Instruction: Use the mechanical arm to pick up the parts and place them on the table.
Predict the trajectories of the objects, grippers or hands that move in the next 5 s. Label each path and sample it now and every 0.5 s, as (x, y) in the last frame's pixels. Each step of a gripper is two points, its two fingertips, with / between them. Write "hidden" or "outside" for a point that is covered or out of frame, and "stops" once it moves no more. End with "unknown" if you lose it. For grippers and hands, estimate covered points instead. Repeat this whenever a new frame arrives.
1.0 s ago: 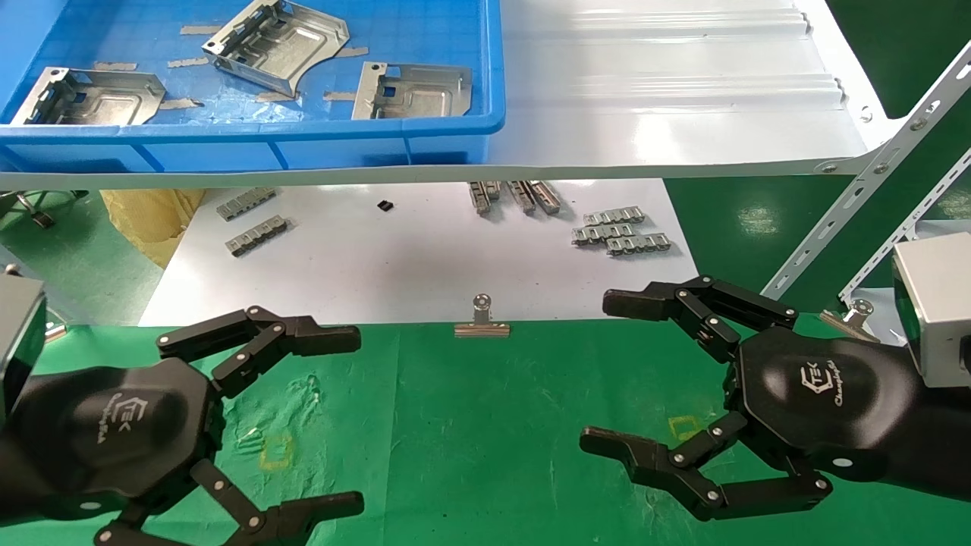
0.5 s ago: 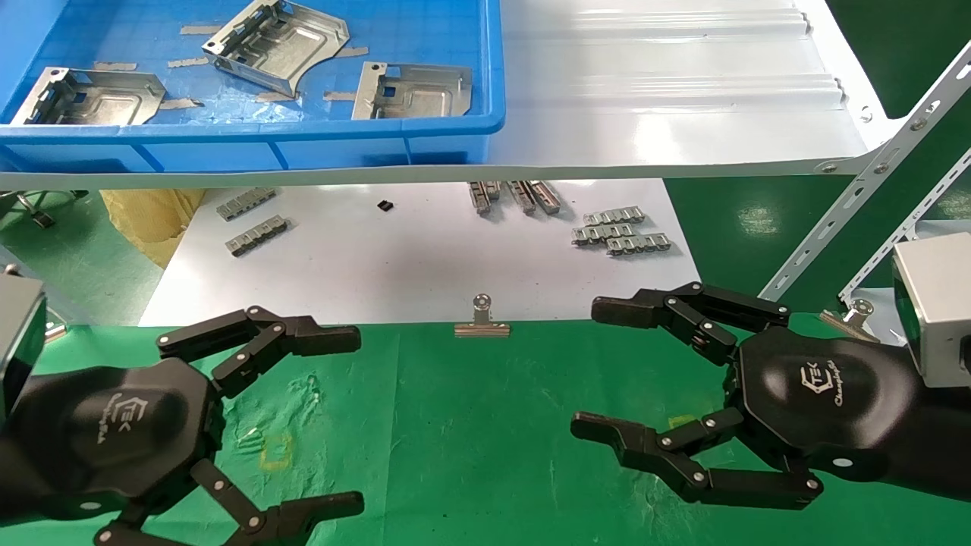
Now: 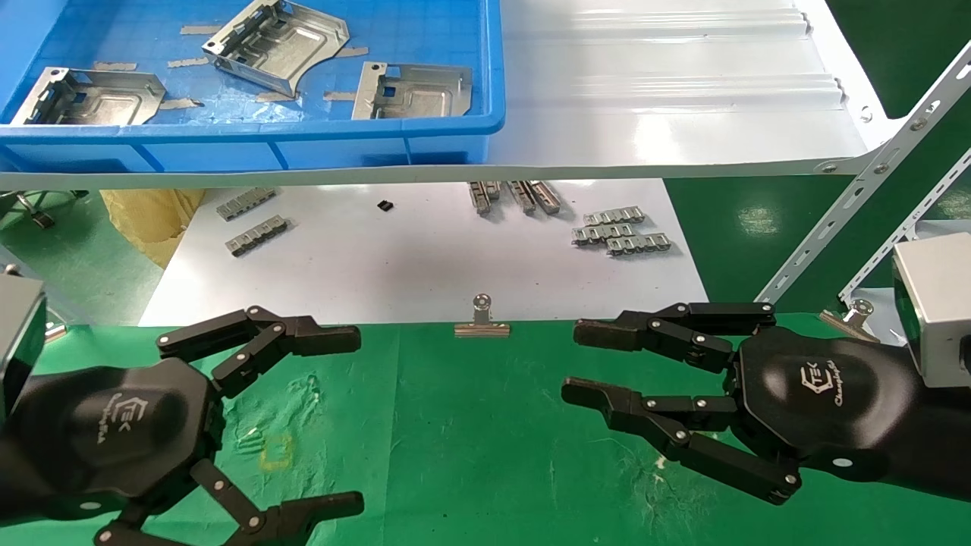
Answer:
silver metal bracket: (278, 45) (278, 45) (278, 45) (278, 45) (278, 45) (276, 45) (275, 34) (297, 0) (394, 120) (305, 358) (292, 411)
robot's left gripper: (343, 496)/(342, 360) (343, 493)/(342, 357) (347, 244)/(322, 137) outside (277, 37)/outside (255, 35)/(219, 12) (243, 10)/(229, 2) outside (358, 84)/(354, 69) (306, 306)/(306, 294) (279, 398)/(279, 387)
robot's right gripper: (571, 390)/(581, 323) (569, 365)/(572, 344) (569, 357)/(570, 351) (569, 358)/(570, 350) (569, 369)/(573, 340) (574, 398)/(585, 317) (585, 426)/(600, 301) (589, 434)/(605, 297) stops

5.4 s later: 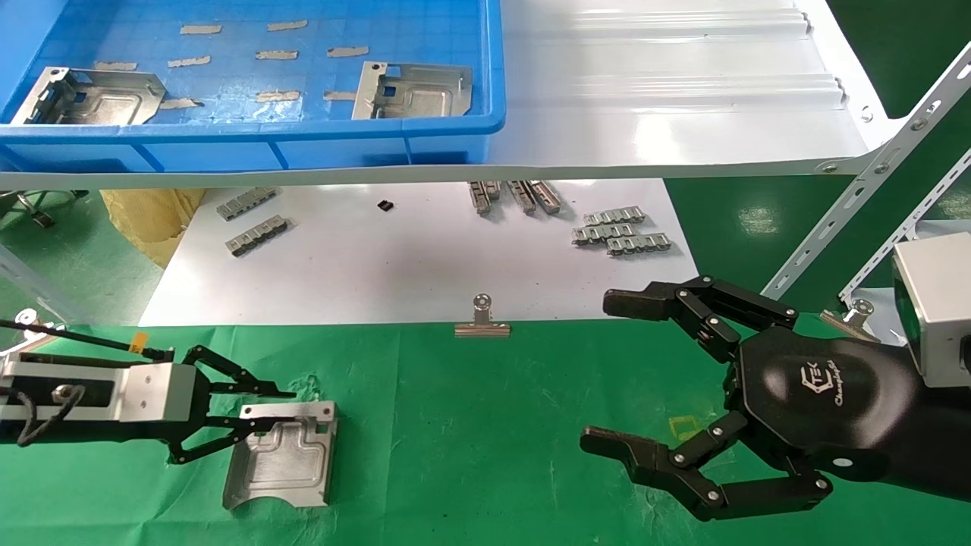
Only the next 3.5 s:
robot's left gripper: (281, 410)/(282, 397) (279, 396)/(278, 366) (280, 408)/(276, 350) (304, 407)/(295, 331) (326, 407)/(315, 322) (339, 428)/(329, 326) (343, 490)/(342, 357) (343, 505)/(343, 364)

